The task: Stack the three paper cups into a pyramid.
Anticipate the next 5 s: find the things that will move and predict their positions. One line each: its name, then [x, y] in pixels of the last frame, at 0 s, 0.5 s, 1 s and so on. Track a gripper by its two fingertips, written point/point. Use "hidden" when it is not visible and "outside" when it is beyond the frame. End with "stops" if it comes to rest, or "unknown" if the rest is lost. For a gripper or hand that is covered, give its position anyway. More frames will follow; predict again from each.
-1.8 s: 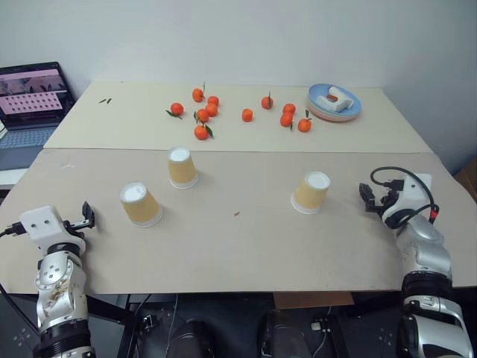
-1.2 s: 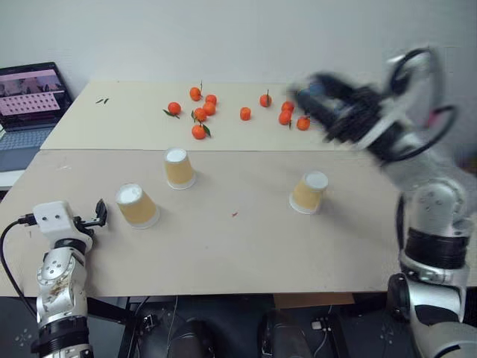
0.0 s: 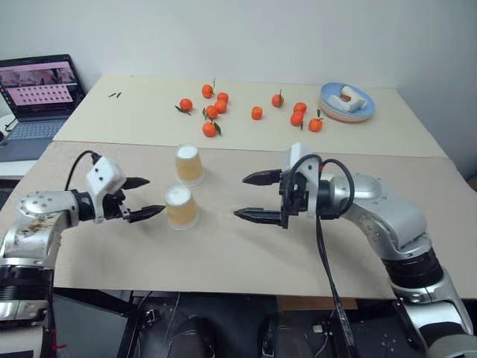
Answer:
tan paper cup: [181, 208] [186, 209] [189, 209] [188, 206] [221, 206] [243, 208] [244, 208] [246, 209] stops
tan paper cup: [189, 166] [189, 166] [189, 166] [189, 166] [189, 166] [190, 165] [191, 165] [193, 165] [198, 163] [202, 160] [203, 160]
left gripper: [165, 207]/[150, 181] [176, 215]/[167, 186] [189, 217]/[181, 187] [194, 210]/[186, 186] [227, 211]/[219, 186] [252, 216]/[246, 186] [244, 195]/[237, 160] [208, 178]/[187, 160] [196, 168]/[167, 159] [209, 160]/[183, 146] [214, 156]/[193, 142]
right gripper: [233, 213]/[242, 181] [236, 209]/[247, 177] [239, 203]/[251, 173] [241, 202]/[254, 172] [244, 199]/[257, 170] [246, 193]/[262, 164] [247, 192]/[262, 163] [245, 195]/[260, 167] [264, 200]/[279, 175] [278, 202]/[294, 177] [278, 201]/[295, 177]

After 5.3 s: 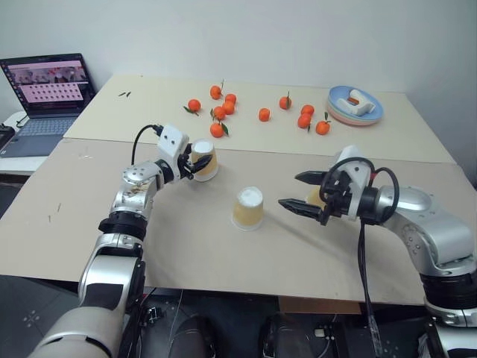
tan paper cup: [247, 209] [244, 209] [253, 209] [259, 208] [259, 208] [259, 208] [256, 207] stops
tan paper cup: [204, 160] [200, 182] [203, 210] [225, 210] [225, 210] [225, 210] [222, 210] stops
tan paper cup: [325, 198] [320, 197] [327, 198] [326, 198] [326, 198] [326, 198] [321, 194] [315, 192] [310, 189] [281, 173] [253, 157]
left gripper: [212, 155]/[194, 143] [206, 180]/[192, 161] [210, 211]/[200, 188] [231, 212]/[222, 187] [220, 211]/[215, 180] [215, 197]/[211, 161] [221, 197]/[216, 161] [222, 197]/[216, 161] [223, 199]/[216, 164] [218, 200]/[210, 166] [213, 200]/[203, 168]
right gripper: [278, 201]/[294, 177] [276, 202]/[293, 178] [279, 201]/[297, 178] [284, 199]/[303, 177] [292, 199]/[311, 176] [364, 189]/[387, 170] [334, 200]/[353, 185] [317, 198]/[332, 180] [300, 183]/[315, 164] [274, 167]/[286, 144] [247, 152]/[258, 124]

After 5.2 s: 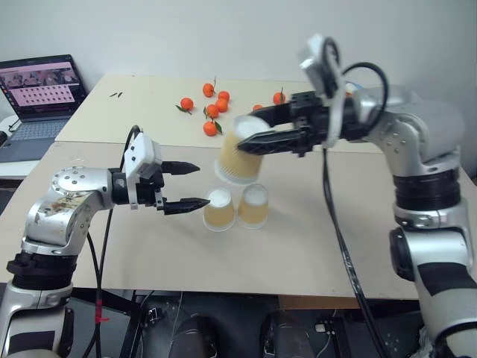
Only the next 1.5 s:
tan paper cup: [241, 151] [232, 172] [236, 179] [236, 180]
right gripper: [237, 146]/[247, 116] [223, 172]/[230, 141] [226, 179]/[232, 150] [228, 177]/[231, 149]

